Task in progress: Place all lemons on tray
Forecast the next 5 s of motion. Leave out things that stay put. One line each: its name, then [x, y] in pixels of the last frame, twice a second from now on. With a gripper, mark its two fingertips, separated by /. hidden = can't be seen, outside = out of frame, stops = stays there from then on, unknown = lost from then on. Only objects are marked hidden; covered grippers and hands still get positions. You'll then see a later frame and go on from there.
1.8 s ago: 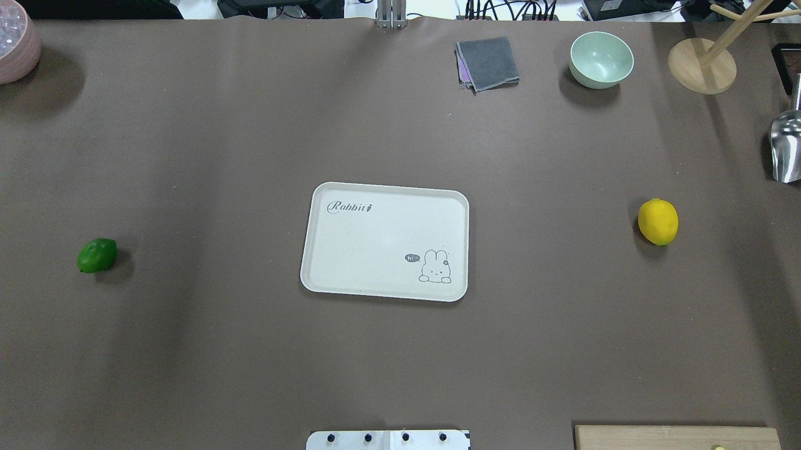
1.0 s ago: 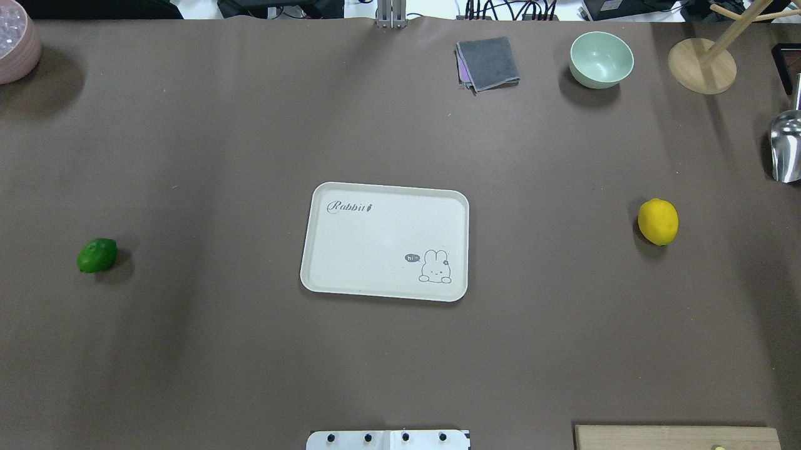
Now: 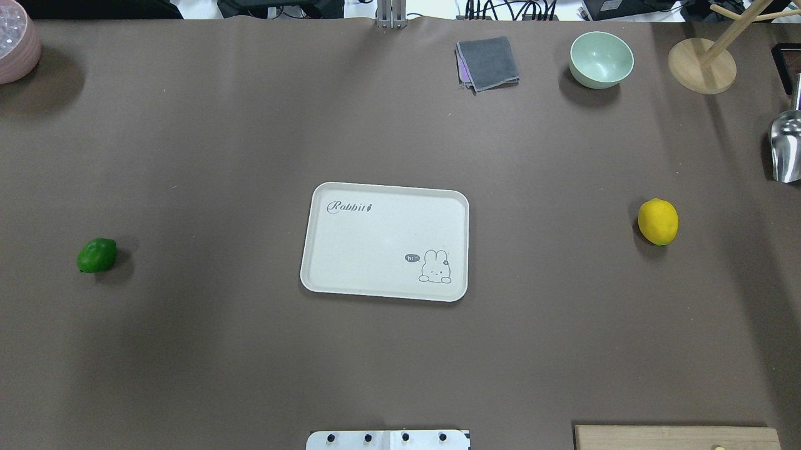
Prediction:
green lemon: [98, 255] [98, 255] [98, 255] [98, 255] [98, 255] [98, 255] [98, 256] [100, 257] [110, 256] [182, 219] [262, 230]
robot's left gripper: outside outside/[13, 199] [24, 221]/[80, 213] [44, 233]/[97, 227] [59, 252]/[108, 245] [71, 260]/[117, 253] [77, 261]/[115, 256] [83, 263]/[114, 258] [95, 262]/[127, 257] [164, 222]/[200, 217] [252, 235]/[287, 228]
robot's right gripper: outside outside outside outside [754, 194]/outside [677, 202]/[721, 196] [654, 204]/[697, 198] [647, 211]/[689, 205] [639, 211]/[681, 205] [639, 216]/[681, 211] [639, 225]/[676, 221]

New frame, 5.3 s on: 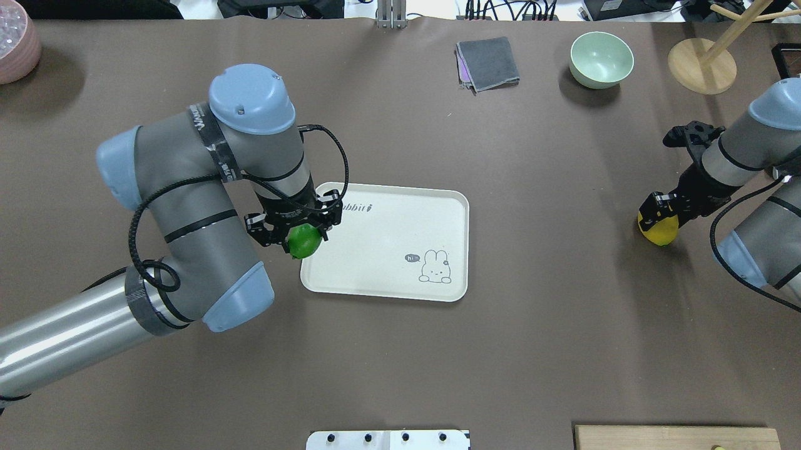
green lemon: [303, 239] [333, 241] [344, 244] stops
yellow lemon: [658, 221] [648, 191] [600, 163] [509, 175] [463, 197] [440, 219] [422, 236] stops
robot's left gripper: [288, 247]/[322, 237] [326, 249]/[356, 237] [331, 253]/[362, 240] [274, 237]/[323, 222] [175, 236]/[227, 229] [71, 233]/[124, 233] outside/[7, 241] outside outside outside outside
robot's right gripper: [644, 226]/[676, 223] [642, 198]/[672, 197] [588, 164]/[618, 166] [490, 171]/[520, 174] [436, 213]/[466, 214] [413, 234]/[444, 234] [409, 226]/[453, 226] [523, 139]/[568, 143] [730, 120]/[784, 113] outside outside

